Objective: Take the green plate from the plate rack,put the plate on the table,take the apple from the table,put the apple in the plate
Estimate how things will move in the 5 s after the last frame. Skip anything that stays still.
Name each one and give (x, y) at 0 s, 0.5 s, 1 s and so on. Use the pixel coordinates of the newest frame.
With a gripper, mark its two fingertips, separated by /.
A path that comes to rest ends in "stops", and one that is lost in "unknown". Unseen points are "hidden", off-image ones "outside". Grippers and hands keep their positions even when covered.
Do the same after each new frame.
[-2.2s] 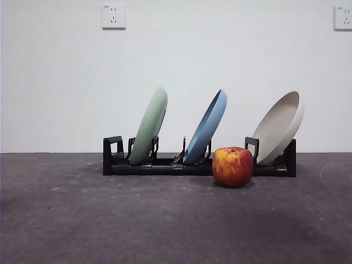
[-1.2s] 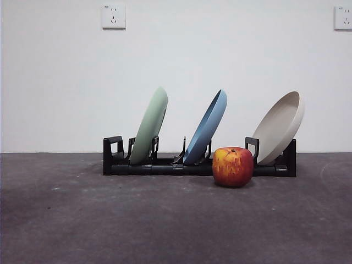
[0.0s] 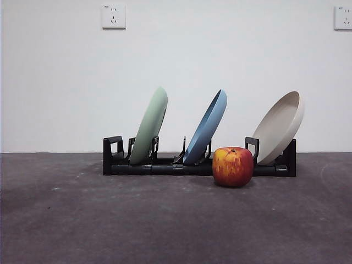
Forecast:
green plate: (149, 126) (149, 126) (149, 126) (149, 126) (149, 126) (150, 125) (150, 122) (146, 84) (131, 56) (112, 44) (138, 131)
left gripper: outside outside (95, 23)/(126, 2) (134, 78)/(165, 61) (145, 110)/(177, 99) (151, 115)/(171, 111) (154, 107)/(161, 108) (148, 64)/(155, 65) (136, 33)/(141, 35) (120, 22)/(124, 24) (142, 135)/(146, 140)

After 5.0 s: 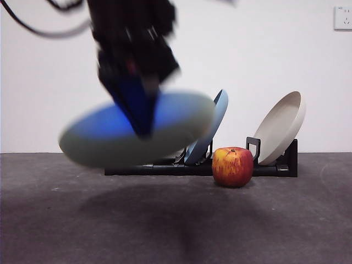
green plate: (137, 129) (157, 183) (164, 205) stops
red-yellow apple: (233, 167) (233, 167) (233, 167) (233, 167) (233, 167) (233, 167) (233, 167) (232, 156) (203, 162) (158, 181) (163, 182)
left gripper: (141, 133)/(145, 137) (163, 200)/(168, 201) (186, 242)/(214, 229) (180, 77)/(224, 88) outside outside outside outside outside outside outside
right gripper: outside outside outside outside (246, 76)/(290, 99) (215, 135)/(259, 143) (210, 160)/(252, 163) (211, 153)/(250, 156) (179, 162)/(220, 161) (131, 186)/(177, 178) (134, 187)/(191, 182)

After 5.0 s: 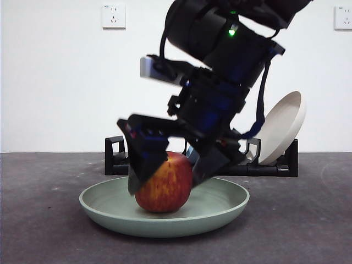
right gripper: (131, 193)/(189, 187) (194, 52)/(249, 77) outside outside outside outside outside outside outside outside outside

